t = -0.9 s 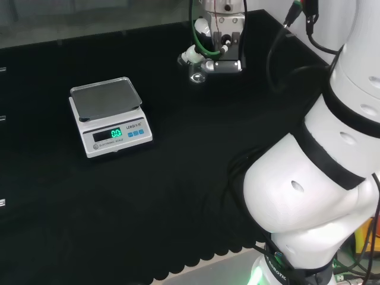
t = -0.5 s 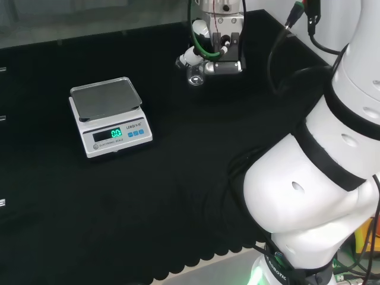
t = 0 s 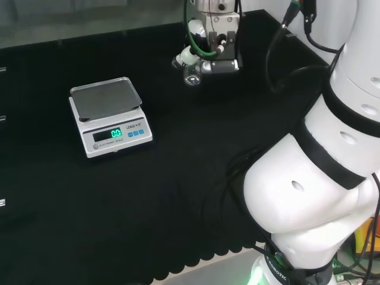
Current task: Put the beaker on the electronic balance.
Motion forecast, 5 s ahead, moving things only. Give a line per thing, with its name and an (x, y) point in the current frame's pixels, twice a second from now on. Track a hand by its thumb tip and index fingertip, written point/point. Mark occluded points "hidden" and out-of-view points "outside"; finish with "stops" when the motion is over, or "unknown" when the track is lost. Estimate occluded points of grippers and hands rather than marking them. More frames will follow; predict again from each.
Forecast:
clear glass beaker: (192, 71) (169, 62) (142, 65) (130, 72) (118, 78) (108, 84) (107, 86) (107, 88) stops
robot hand: (176, 62)/(199, 61) (153, 54)/(176, 52) (126, 58)/(149, 55) (114, 65)/(137, 62) (102, 72)/(125, 69) (92, 79)/(116, 75) (91, 82)/(114, 78) (90, 84)/(113, 80) (91, 85)/(114, 81) (92, 87)/(114, 81) (88, 87)/(115, 81)

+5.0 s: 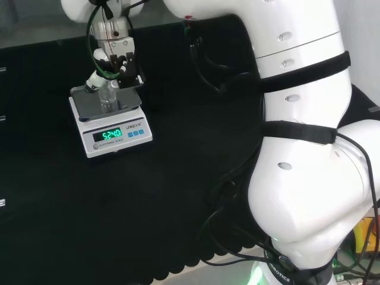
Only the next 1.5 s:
robot hand: (88, 87)/(115, 81) (81, 85)/(116, 80) (93, 79)/(129, 75) (104, 73)/(142, 71)

